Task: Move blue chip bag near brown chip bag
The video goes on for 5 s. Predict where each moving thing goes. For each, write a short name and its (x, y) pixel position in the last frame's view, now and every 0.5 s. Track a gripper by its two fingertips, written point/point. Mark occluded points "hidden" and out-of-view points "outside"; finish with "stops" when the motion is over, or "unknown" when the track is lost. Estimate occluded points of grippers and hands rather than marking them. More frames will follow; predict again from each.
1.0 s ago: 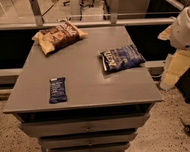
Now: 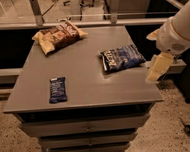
blue chip bag: (122, 58) (122, 58) (122, 58) (122, 59) (123, 58) (124, 49) (126, 41) (111, 41) (96, 42) (87, 40) (82, 39)
robot gripper: (149, 81)/(148, 37) (134, 77)/(136, 40) (123, 73)/(127, 45) (122, 64)/(125, 50) (123, 56)/(126, 50) (126, 45)/(128, 41) (128, 37)/(130, 31) (113, 37)/(115, 33) (98, 38)/(99, 34) (87, 36)/(89, 33) (81, 36)/(83, 33)

